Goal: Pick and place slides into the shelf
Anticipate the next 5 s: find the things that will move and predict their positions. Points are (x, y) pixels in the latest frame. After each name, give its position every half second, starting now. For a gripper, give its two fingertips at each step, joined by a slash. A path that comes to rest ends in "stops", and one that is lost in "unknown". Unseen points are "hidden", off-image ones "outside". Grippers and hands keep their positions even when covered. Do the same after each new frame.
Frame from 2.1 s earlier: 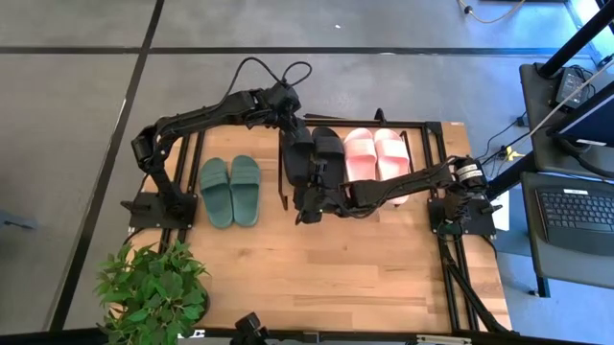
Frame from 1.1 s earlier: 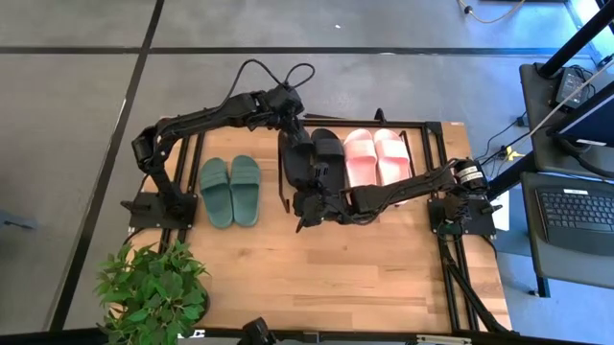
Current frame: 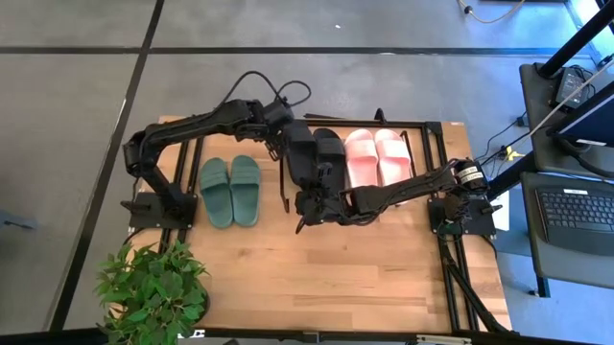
robot's left gripper: (272, 126)/(278, 136) (276, 126)/(283, 135) (280, 128)/(286, 138) (283, 130)/(289, 140) (283, 131)/(289, 141) (278, 130)/(284, 140) (275, 124)/(281, 134) (277, 128)/(283, 138) (281, 132)/(287, 141) (280, 137)/(284, 149) (262, 145)/(266, 156)
robot's right gripper: (300, 182)/(301, 179) (299, 184)/(300, 182) (300, 184)/(300, 182) (300, 188)/(300, 185) (298, 196)/(299, 185) (303, 194)/(306, 177) (339, 184)/(346, 165) (369, 182)/(379, 164) (352, 212)/(354, 191) (361, 220)/(361, 200) (390, 197)/(393, 175)

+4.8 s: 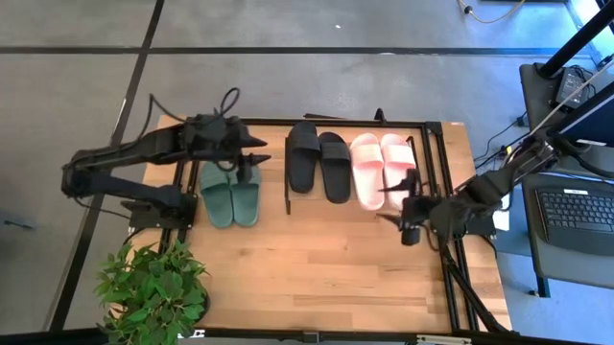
robot's right gripper: (376, 215)/(377, 193) (406, 183)/(410, 162) (418, 167)/(425, 146) (430, 153)/(439, 134) (420, 166)/(428, 147) (406, 178)/(415, 158) (387, 164)/(397, 146) (388, 141)/(399, 124) (405, 126)/(419, 112) (407, 136)/(420, 123) (406, 138)/(419, 125)

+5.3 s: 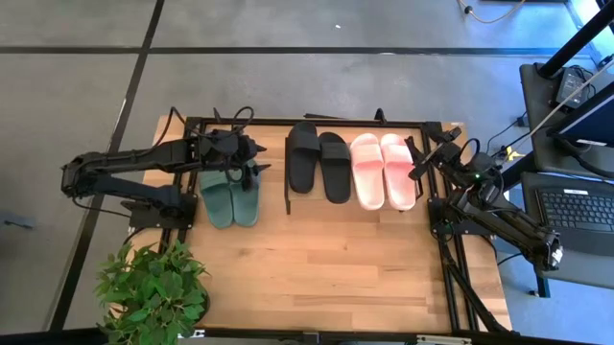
green slide: (245, 190) (245, 190) (245, 190) (245, 190) (245, 190) (245, 190) (246, 191) (244, 191) (238, 185) (241, 164) (276, 202)
robot's left gripper: (267, 149)/(271, 164) (267, 150)/(272, 164) (263, 148)/(267, 164) (249, 150)/(255, 165) (254, 166)/(256, 180) (252, 174)/(253, 188) (245, 172)/(245, 182) (243, 179)/(243, 180) (235, 171)/(235, 171) (238, 148)/(238, 148) (286, 179)/(286, 179)

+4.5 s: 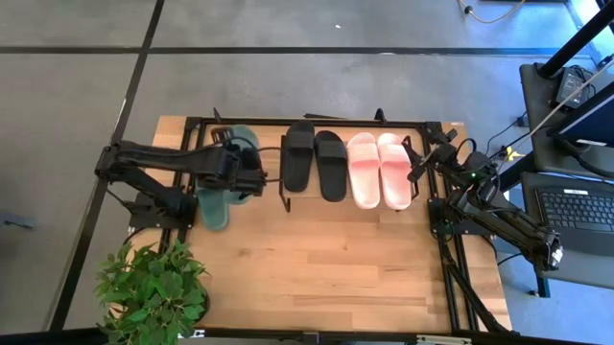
green slide: (241, 164) (276, 202) (302, 227) (320, 245) (321, 249) (322, 252) (322, 248) (329, 250) stops
robot's left gripper: (238, 148)/(238, 148) (286, 179)/(286, 179) (310, 223)/(310, 223) (318, 235)/(318, 235) (320, 236)/(320, 236) (327, 235)/(327, 235) (327, 236)/(327, 240) (327, 235)/(327, 244) (319, 226)/(319, 240) (298, 172)/(301, 187) (266, 149)/(271, 162)
robot's right gripper: (402, 142)/(415, 129) (402, 143)/(414, 129) (402, 143)/(414, 130) (401, 144)/(413, 131) (400, 145)/(412, 133) (400, 147)/(411, 134) (399, 148)/(411, 135) (399, 148)/(410, 135) (400, 146)/(412, 133) (404, 156)/(411, 139) (408, 173)/(408, 152)

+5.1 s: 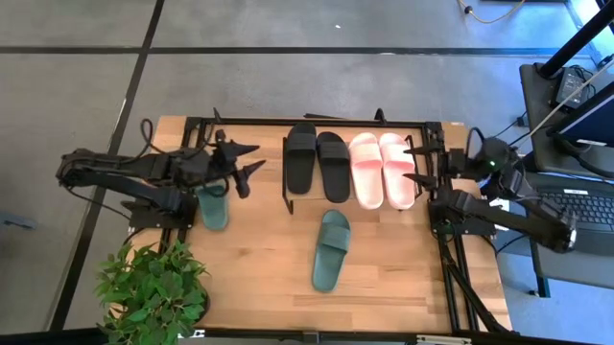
green slide: (331, 250) (331, 250) (331, 250) (331, 250) (331, 250) (331, 250) (329, 250) (334, 253) (355, 249) (370, 245) (370, 241)
robot's left gripper: (260, 146)/(266, 159) (251, 146)/(258, 156) (247, 145)/(254, 155) (249, 153)/(255, 164) (250, 155)/(255, 167) stops
robot's right gripper: (403, 174)/(404, 153) (380, 179)/(378, 158) (348, 240)/(348, 218) (333, 267)/(338, 248) (330, 254)/(338, 238) (330, 258)/(336, 241) (331, 251)/(335, 234) (336, 244)/(337, 241) (358, 231)/(358, 230) (374, 224)/(374, 223) (373, 213)/(373, 213)

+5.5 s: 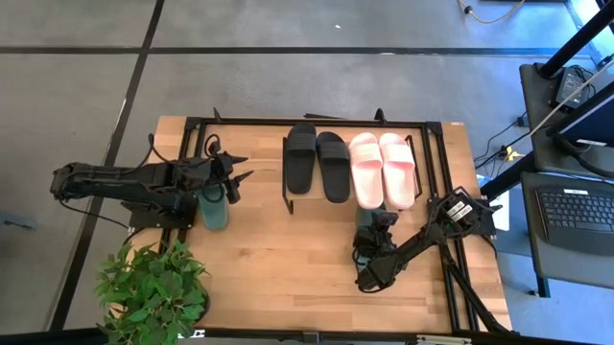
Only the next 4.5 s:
green slide: (369, 237) (369, 236) (370, 234) (370, 234) (370, 234) (372, 227) (374, 213) (376, 198) stops
robot's right gripper: (370, 217)/(372, 212) (366, 223)/(370, 214) (361, 242)/(366, 230) (342, 296)/(347, 282) (349, 299)/(355, 286) (354, 291)/(360, 278) (365, 273)/(372, 261) (373, 245)/(381, 236) (372, 239)/(380, 229) (372, 248)/(381, 236)

